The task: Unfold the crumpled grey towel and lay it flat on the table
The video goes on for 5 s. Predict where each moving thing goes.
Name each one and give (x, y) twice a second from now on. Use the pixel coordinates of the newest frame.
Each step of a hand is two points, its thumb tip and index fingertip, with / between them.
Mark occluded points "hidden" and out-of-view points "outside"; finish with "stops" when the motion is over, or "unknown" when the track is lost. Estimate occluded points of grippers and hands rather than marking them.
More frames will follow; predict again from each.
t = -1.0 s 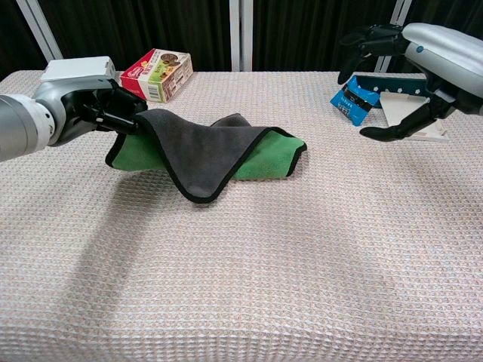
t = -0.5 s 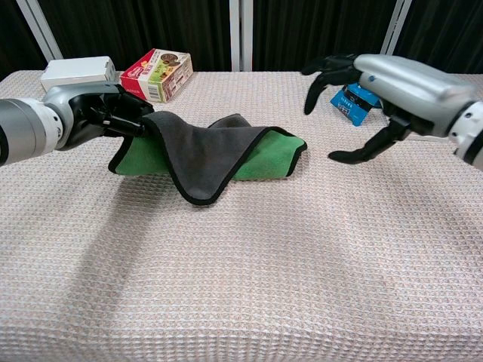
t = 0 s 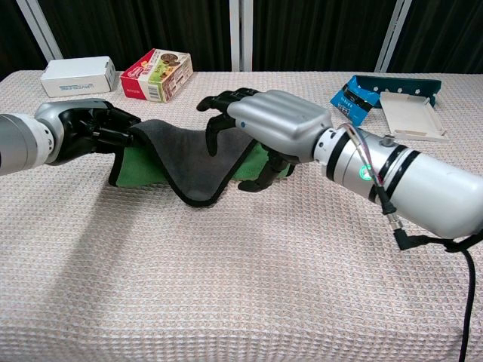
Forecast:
grey and green towel: (208, 157) (208, 157) (204, 155) (193, 146) (215, 57) (205, 57) (249, 123) (232, 183) (234, 205) (234, 219) (236, 232)
left robot hand: (136, 142)/(140, 124) (128, 141)/(134, 124) (125, 138)/(132, 121) (108, 126)/(117, 107) (137, 16)/(132, 2) (127, 25)/(121, 8) (147, 154)/(126, 149) (146, 221)/(125, 211) (122, 272)/(144, 234) (99, 273)/(145, 197) (92, 214)/(123, 146)
right robot hand: (239, 186)/(212, 155) (227, 204)/(198, 174) (214, 190)/(203, 175) (225, 136)/(211, 118) outside outside (350, 55)/(344, 39) (361, 157)/(357, 148) (344, 205)/(333, 194) (356, 216)/(322, 186) (376, 191)/(320, 127)

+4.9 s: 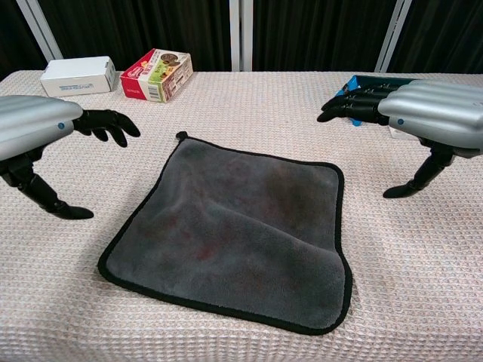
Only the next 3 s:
grey and green towel: (236, 232) (236, 232) (236, 232) (237, 230) (242, 225) stops
left robot hand: (94, 215)/(125, 146) (85, 210)/(112, 144) (79, 218)/(110, 151) (76, 218)/(107, 152) (69, 215)/(102, 150) (66, 210)/(99, 146) outside
right robot hand: (383, 195)/(318, 121) (347, 176)/(324, 154) (340, 176)/(314, 156) (336, 177)/(307, 161) (343, 162)/(319, 149) (368, 156)/(325, 116) (445, 93)/(419, 41)

